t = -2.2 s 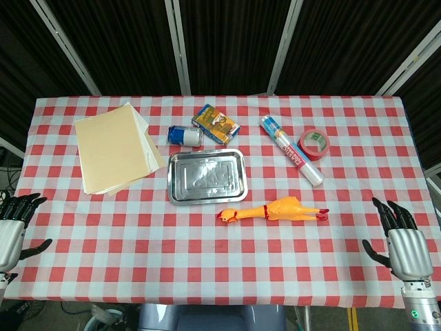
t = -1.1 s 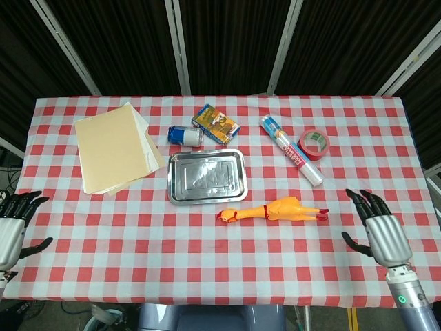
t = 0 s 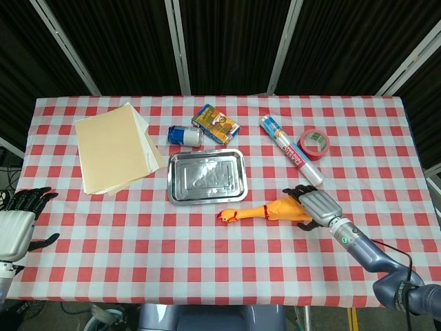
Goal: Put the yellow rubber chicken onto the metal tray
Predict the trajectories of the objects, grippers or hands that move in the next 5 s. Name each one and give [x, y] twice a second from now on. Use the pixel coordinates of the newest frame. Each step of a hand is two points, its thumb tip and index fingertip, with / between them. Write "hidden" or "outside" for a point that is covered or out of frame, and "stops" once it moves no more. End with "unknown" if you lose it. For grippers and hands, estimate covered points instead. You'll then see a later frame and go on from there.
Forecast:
yellow rubber chicken: [275, 211] [275, 212] [273, 214] [269, 217] [262, 217] [250, 211] [237, 209] [229, 207] [225, 207] [222, 208] [220, 208]
left robot hand: [59, 234]/[58, 194] [60, 236]/[58, 196] [66, 235]/[66, 196] [96, 226]/[100, 188] [141, 220]/[148, 182] [176, 223]/[186, 186] [204, 224]/[213, 189] [218, 224]/[225, 192] [220, 221]/[225, 187] [224, 219]/[227, 190] [226, 216]/[227, 194]
right robot hand: [298, 224]/[283, 191] [295, 220]/[284, 196] [293, 219]/[285, 200] [289, 222]/[281, 201] [280, 221]/[273, 200] [270, 217]/[264, 195] [257, 215]/[252, 193] [248, 213]/[244, 191] [245, 213]/[241, 190] stops

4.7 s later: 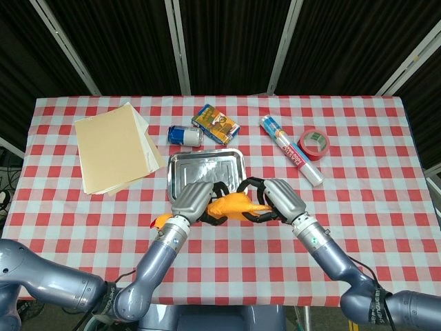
yellow rubber chicken: [220, 208] [219, 208] [222, 205] [225, 204] [225, 202] [226, 204] [232, 203] [237, 193] [221, 186] [203, 179] [195, 177]
left robot hand: [227, 217]/[227, 194] [225, 216]/[226, 194] [226, 222]/[226, 178] [223, 219]/[224, 185] [223, 214]/[222, 190] [223, 217]/[225, 187] [229, 211]/[218, 168] [196, 204]/[185, 153] [147, 206]/[133, 153] [124, 209]/[109, 159] [123, 209]/[107, 163]
right robot hand: [243, 213]/[238, 192] [243, 213]/[237, 192] [248, 199]/[243, 186] [249, 197]/[246, 185] [251, 195]/[246, 185] [252, 197]/[248, 186] [257, 195]/[253, 185] [261, 185]/[258, 176] [245, 178]/[242, 168] [226, 170]/[223, 161] [214, 168]/[212, 161]

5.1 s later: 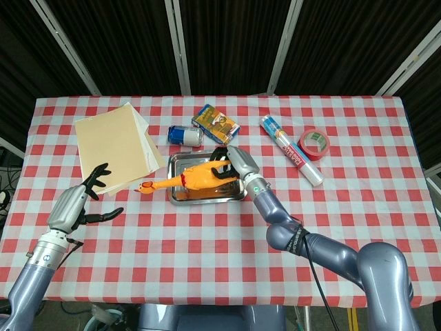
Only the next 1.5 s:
yellow rubber chicken: [194, 177] [200, 189] stops
left robot hand: [123, 208]/[107, 164] [119, 208]/[104, 162] [96, 214]/[83, 163] [65, 220]/[46, 170]
right robot hand: [212, 168]/[210, 161] [215, 174]/[221, 137] [257, 166]/[262, 140] [330, 201]/[341, 168]

